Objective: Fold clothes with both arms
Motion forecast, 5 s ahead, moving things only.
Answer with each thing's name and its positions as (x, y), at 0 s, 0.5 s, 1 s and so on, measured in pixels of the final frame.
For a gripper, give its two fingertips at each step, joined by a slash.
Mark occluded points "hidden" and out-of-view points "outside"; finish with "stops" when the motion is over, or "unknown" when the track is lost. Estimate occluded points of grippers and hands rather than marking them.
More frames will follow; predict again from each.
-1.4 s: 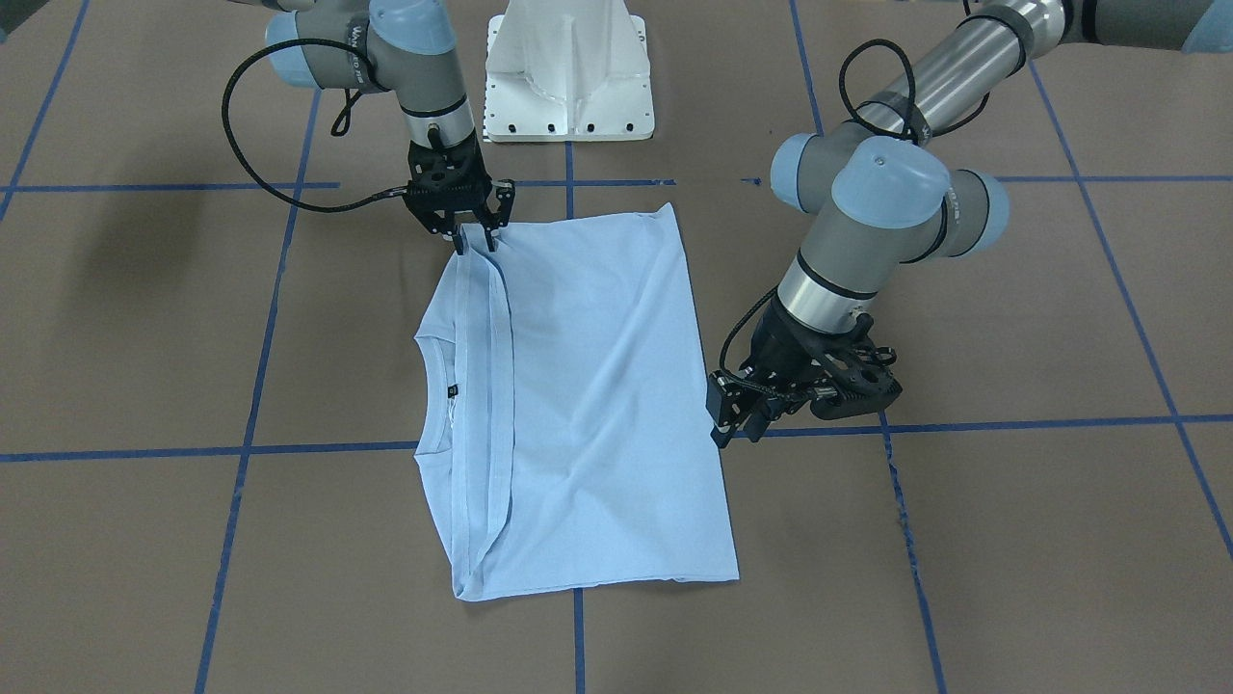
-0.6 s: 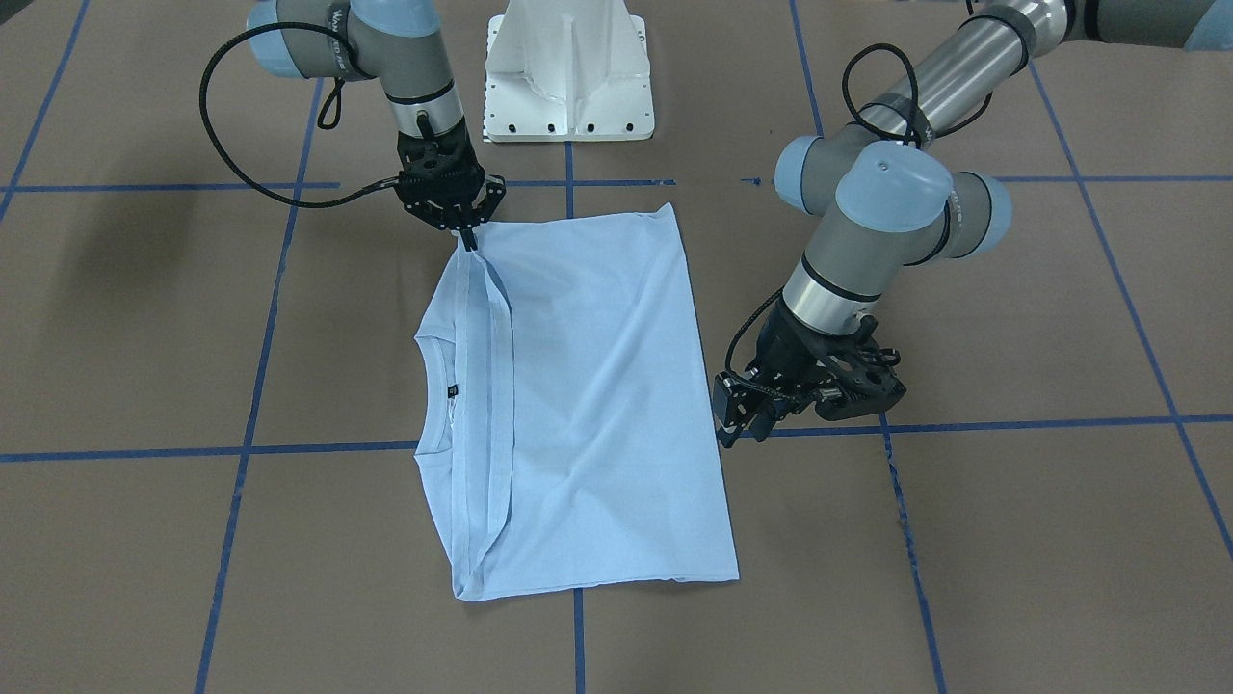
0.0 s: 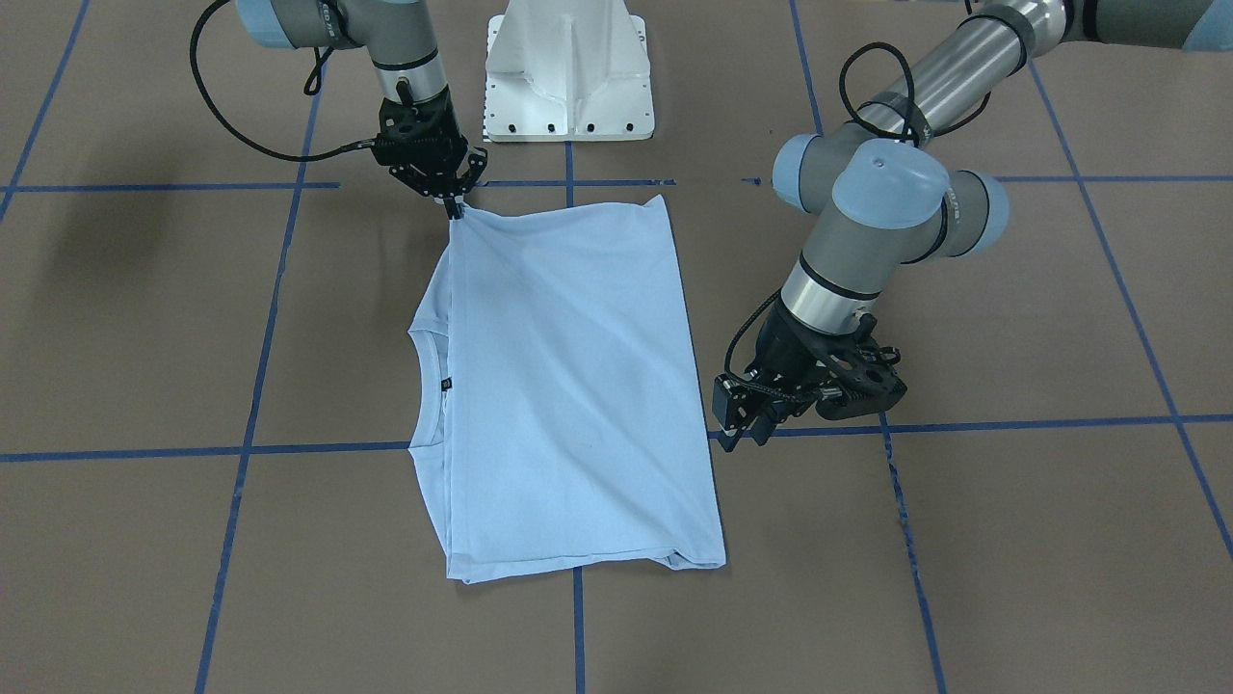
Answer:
robot's left gripper: (755, 442)/(725, 447) (752, 441)/(722, 446) (743, 421)/(713, 424) (750, 400)/(720, 401) (754, 397)/(724, 398) stops
robot's right gripper: (457, 217)/(456, 217) (475, 208)/(443, 211) (483, 222)/(450, 217) (501, 230)/(465, 216) (493, 235)/(458, 221) (485, 237)/(452, 223) (484, 236)/(453, 223) (487, 238)/(454, 223) (487, 240)/(455, 226) (476, 238)/(466, 233) (474, 226)/(471, 225)

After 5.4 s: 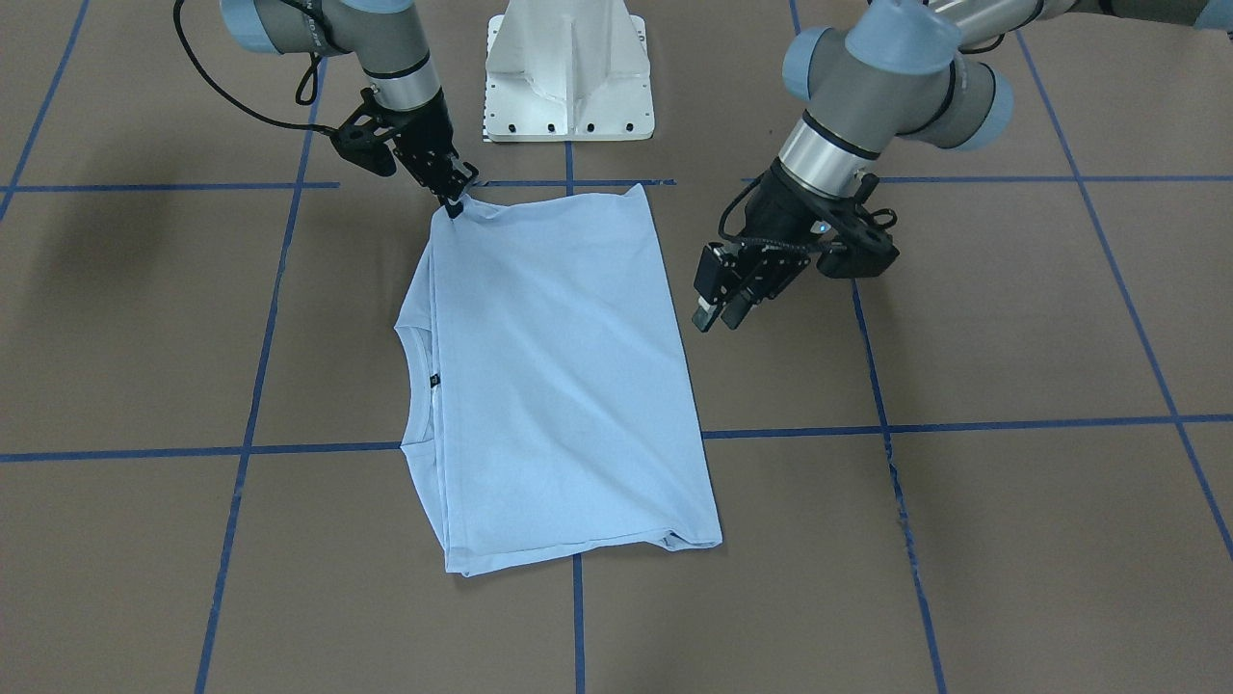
light blue T-shirt: (557, 384) (552, 381) (549, 380) (549, 380) (546, 370) (539, 344) (531, 317) (528, 309) (528, 312) (527, 336) (525, 361)
robot's left gripper: (726, 331)/(700, 333) (668, 222)/(643, 227) (651, 186)/(625, 192) (634, 177)/(609, 182) (621, 183)/(609, 186) (624, 186)/(624, 186) (634, 151)/(634, 152) (624, 108)/(623, 108) (621, 176)/(620, 176) (646, 282)/(645, 282) (666, 398)/(664, 399)
robot's right gripper: (457, 216)/(454, 215) (442, 209)/(440, 208) (446, 207)/(443, 206) (446, 206)/(444, 205) (444, 207)/(442, 206) (445, 204)/(442, 203) (454, 156)/(451, 155) (445, 129)/(443, 128) (431, 184)/(429, 182) (418, 288)/(416, 286) (423, 373)/(420, 371)

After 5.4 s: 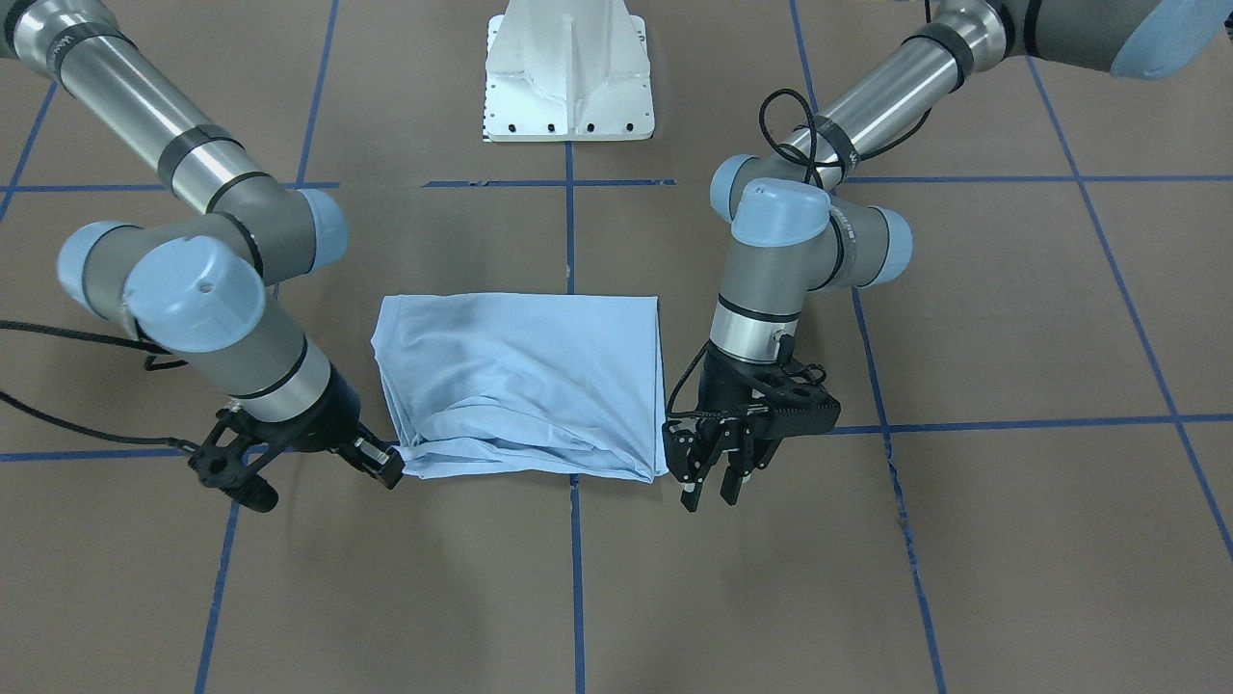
light blue T-shirt: (524, 384) (524, 384) (524, 384) (521, 392) (514, 407) stops
robot's left gripper: (723, 502)/(691, 508) (768, 442)/(701, 442) (804, 431)/(737, 427) (809, 430)/(742, 427) (810, 429)/(744, 426) (951, 447)/(876, 434) outside/(1185, 410) outside outside outside outside
robot's right gripper: (396, 481)/(371, 465) (416, 447)/(361, 421) (473, 365)/(461, 362) (457, 434)/(457, 434) (366, 534)/(366, 534) (174, 552)/(174, 552) outside outside outside outside outside

